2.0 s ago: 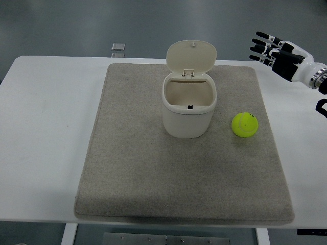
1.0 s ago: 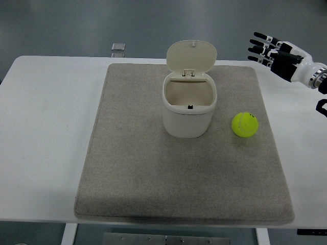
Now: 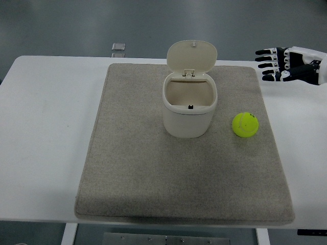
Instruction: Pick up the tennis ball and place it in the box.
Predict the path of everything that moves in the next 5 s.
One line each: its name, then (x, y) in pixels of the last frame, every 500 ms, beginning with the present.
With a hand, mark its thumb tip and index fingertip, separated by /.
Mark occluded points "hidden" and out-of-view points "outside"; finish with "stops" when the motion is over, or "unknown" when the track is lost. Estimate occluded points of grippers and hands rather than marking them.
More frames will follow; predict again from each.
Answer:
yellow tennis ball: (245, 125) (245, 125) (245, 125) (245, 125) (244, 124) (242, 124) (242, 121) (258, 106) (258, 86) (220, 84) (197, 79)
black and white robot hand: (263, 78)/(255, 53) (260, 116)/(245, 84) (254, 130)/(236, 100) (247, 137)/(228, 106) (246, 136)/(229, 109) (243, 136)/(228, 114) (242, 133)/(228, 113) (259, 117)/(243, 98) (259, 99)/(241, 78) (222, 98)/(202, 77) (198, 93)/(180, 71)

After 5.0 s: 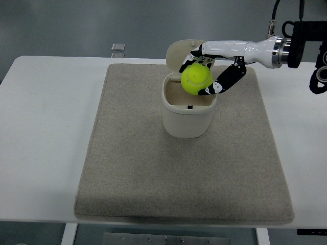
yellow tennis ball: (197, 79) (193, 81) (193, 86) (192, 90) (191, 101) stops
black and white robot hand: (198, 93)/(180, 71) (194, 94)/(176, 72) (194, 99)/(177, 78) (195, 102)/(175, 75) (199, 105)/(175, 73) (225, 104)/(198, 70) (239, 78)/(222, 39) (235, 51)/(236, 20) (247, 50)/(244, 27) (258, 54)/(249, 35) (262, 59)/(253, 39)

